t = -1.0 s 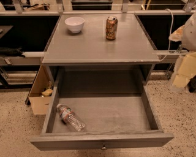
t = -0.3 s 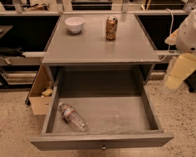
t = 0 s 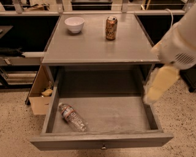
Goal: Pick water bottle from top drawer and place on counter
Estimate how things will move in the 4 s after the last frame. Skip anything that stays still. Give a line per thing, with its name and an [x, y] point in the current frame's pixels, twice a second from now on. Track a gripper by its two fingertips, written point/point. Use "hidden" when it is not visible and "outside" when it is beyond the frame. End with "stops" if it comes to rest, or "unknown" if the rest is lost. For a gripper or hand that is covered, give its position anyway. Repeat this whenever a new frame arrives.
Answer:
robot gripper: [148, 103]/[146, 98] [114, 119]/[112, 112] [114, 119]/[112, 112] [107, 120]/[106, 115] [101, 122]/[100, 117] [96, 122]/[96, 119] [96, 122]/[96, 118] [90, 120]/[90, 116] [71, 114]/[71, 110]

